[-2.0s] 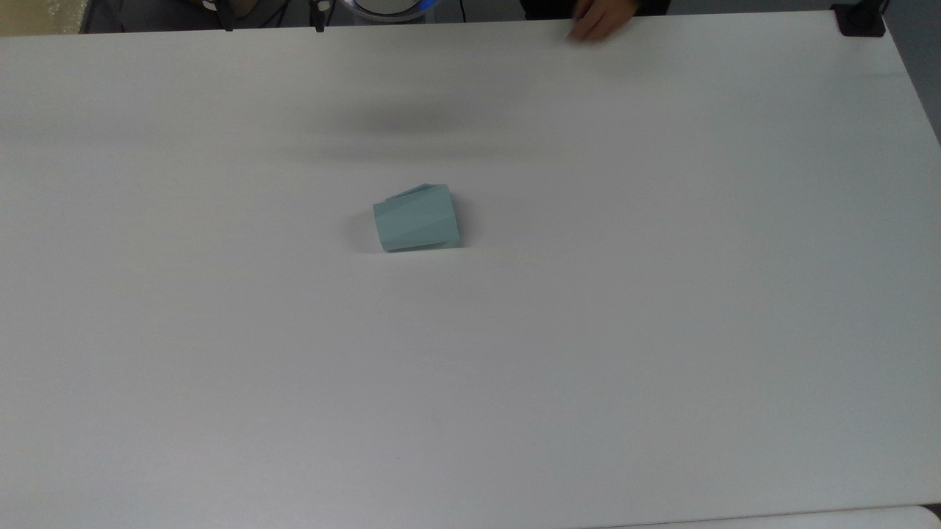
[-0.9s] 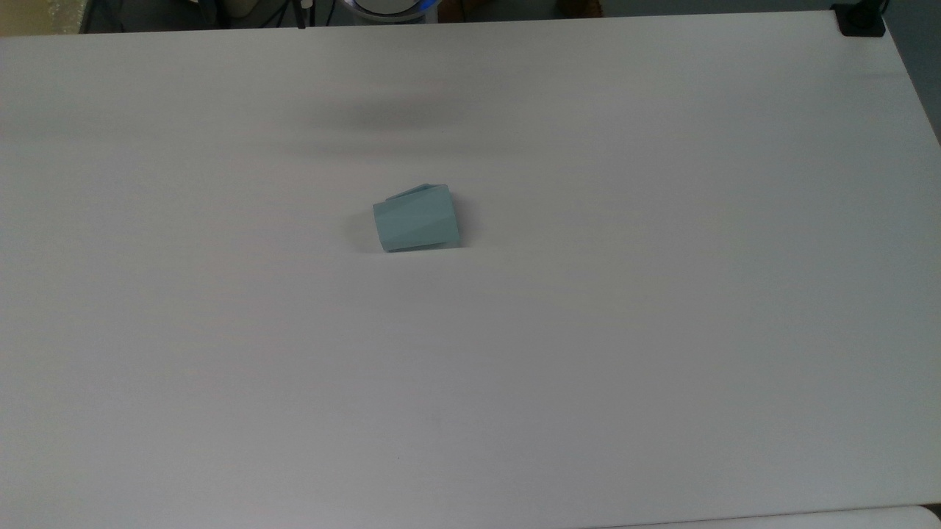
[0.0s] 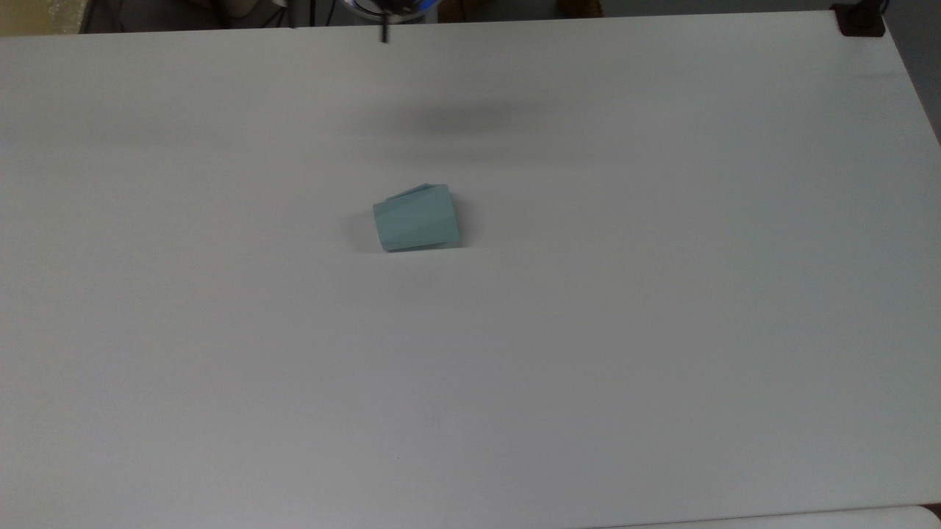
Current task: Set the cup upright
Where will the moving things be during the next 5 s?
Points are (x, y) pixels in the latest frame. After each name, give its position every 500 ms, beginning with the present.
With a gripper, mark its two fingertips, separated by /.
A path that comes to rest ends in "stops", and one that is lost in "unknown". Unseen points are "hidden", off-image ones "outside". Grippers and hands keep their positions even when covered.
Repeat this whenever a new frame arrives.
teal hexagonal cup: (418, 219) (418, 219) (418, 219) (418, 219) (418, 219) (418, 219) (418, 219) (422, 225) (425, 226) (435, 215) (429, 191)
black robot gripper: (293, 26)/(385, 41) (406, 125)/(476, 136) (420, 159)/(481, 176) (423, 173)/(477, 196) (420, 186)/(470, 210) (413, 196)/(458, 220) (410, 206)/(445, 224) (415, 210)/(423, 216) (416, 209)/(423, 215) (421, 196)/(428, 201) (408, 176)/(417, 180)

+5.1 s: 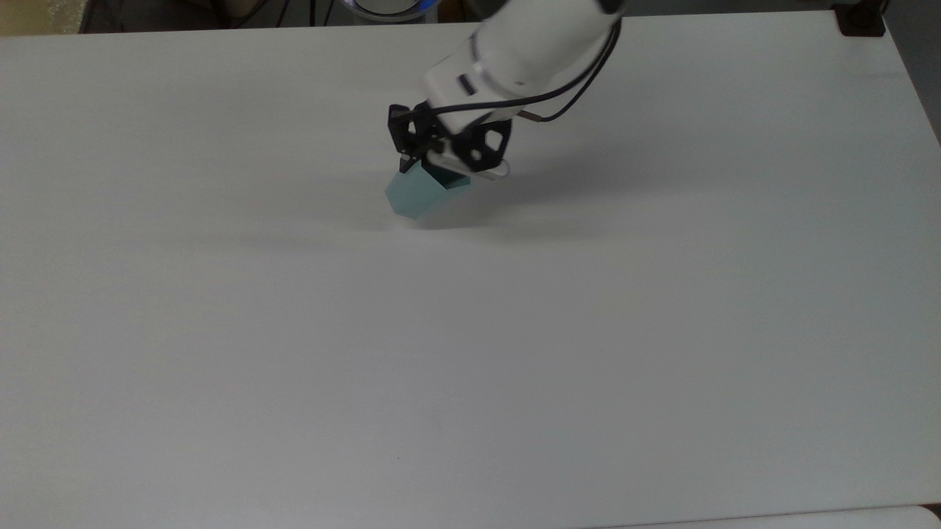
teal hexagonal cup: (425, 185) (417, 174) (404, 157) (397, 187) (394, 194) stops
black robot gripper: (403, 170)/(412, 175) (385, 165)/(394, 167) (366, 152)/(374, 152) (362, 181)/(371, 183) (363, 192)/(370, 192) (363, 196)/(370, 196) (352, 190)/(383, 199) (334, 179)/(396, 197) (305, 155)/(381, 169) (265, 106)/(348, 121) outside

